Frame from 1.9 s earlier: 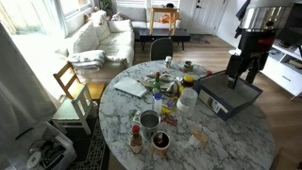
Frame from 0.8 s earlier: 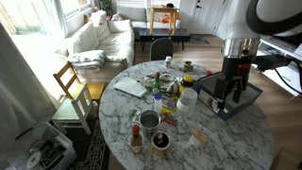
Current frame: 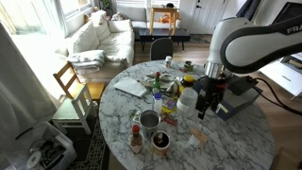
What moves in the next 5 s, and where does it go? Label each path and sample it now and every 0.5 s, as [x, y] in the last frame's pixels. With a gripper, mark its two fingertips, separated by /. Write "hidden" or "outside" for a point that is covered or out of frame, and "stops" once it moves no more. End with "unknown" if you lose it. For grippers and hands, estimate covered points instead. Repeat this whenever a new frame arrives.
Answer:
gripper: [213, 111]/[202, 118] [207, 100]/[195, 104] [199, 96]/[187, 99] [198, 94]/[186, 97] [198, 93]/[185, 96] [197, 93]/[184, 96] [198, 92]/[185, 97] [200, 92]/[187, 97] [200, 90]/[187, 95] [197, 90]/[185, 95] [196, 91]/[184, 95]

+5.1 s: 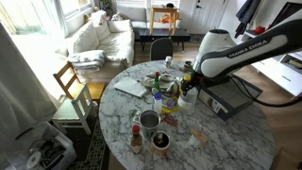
clear plastic container: [188, 99] [204, 106] [207, 115] [201, 111] [193, 105] [185, 100] [181, 107] [181, 107] [181, 101] [188, 99] [196, 106]
gripper: [197, 92]/[185, 95] [210, 93]/[199, 100] [210, 101]/[202, 111] [200, 98]/[191, 108] [188, 95]/[177, 102] [187, 89]/[175, 93] [180, 96]/[169, 100] [180, 97]/[168, 99] [187, 94]/[175, 90] [189, 87]/[179, 81] [205, 103]/[194, 101]

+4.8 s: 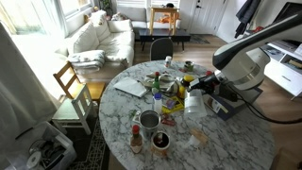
clear plastic container: [194, 104] [199, 110] [204, 115] [206, 119] [204, 118] [200, 115] [196, 112] [194, 110] [199, 112] [204, 114] [197, 111]
gripper: [198, 95]/[188, 92] [214, 111]/[202, 112] [210, 105]/[198, 110] [202, 108]/[190, 113] [199, 108]/[188, 112] [194, 106]/[184, 111] [190, 103]/[180, 107] [187, 98]/[177, 102] [189, 100]/[179, 106] [195, 103]/[188, 111] [188, 101]/[181, 111]

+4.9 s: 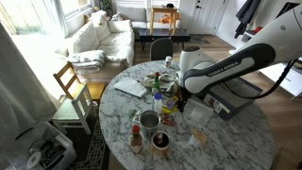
clear plastic container: [197, 111] [194, 110] [187, 107] [188, 104] [189, 102] [188, 102] [188, 102] [188, 102] [188, 102] [188, 101] [193, 101]
gripper: [188, 102]/[182, 111] [185, 102]/[178, 111] [179, 97]/[172, 105] [176, 95]/[169, 104] [174, 93]/[166, 100] [190, 88]/[179, 93] [203, 95]/[190, 94] [203, 101]/[191, 95] [202, 103]/[191, 95] [198, 104]/[192, 100] [195, 99]/[194, 98]

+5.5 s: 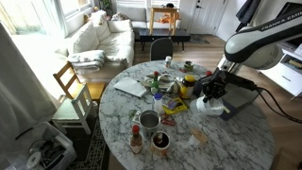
clear plastic container: [209, 106] [219, 117] [222, 122] stops
brown bottle with yellow cap: [186, 87] [186, 87] [186, 87] [186, 87] [186, 87] [186, 87] [187, 87] [188, 87] [195, 85] [211, 85] [228, 96]
gripper: [206, 103]/[205, 102] [217, 113]/[216, 113] [218, 122]/[217, 122] [219, 112]/[210, 117] [213, 85]/[198, 90] [201, 75]/[188, 77] [197, 76]/[184, 79] [193, 78]/[186, 80] [200, 75]/[191, 77] [221, 72]/[211, 74] [240, 81]/[229, 84]

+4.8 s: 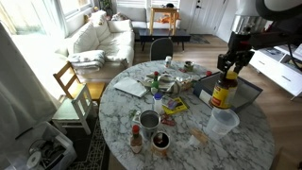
clear plastic container: [222, 122] [222, 122] [222, 122] [228, 137] [236, 145] stops
brown bottle with yellow cap: [224, 91] [233, 104] [224, 110] [230, 139] [240, 153] stops
gripper: [234, 75]/[223, 78] [242, 88]/[232, 92] [232, 94]/[223, 97] [234, 99]/[221, 103] [229, 102]/[214, 105] [228, 106]/[213, 108] [230, 116]/[219, 122] [240, 127]/[237, 141] [247, 131]/[254, 149] [247, 133]/[257, 153] [244, 136]/[255, 156]

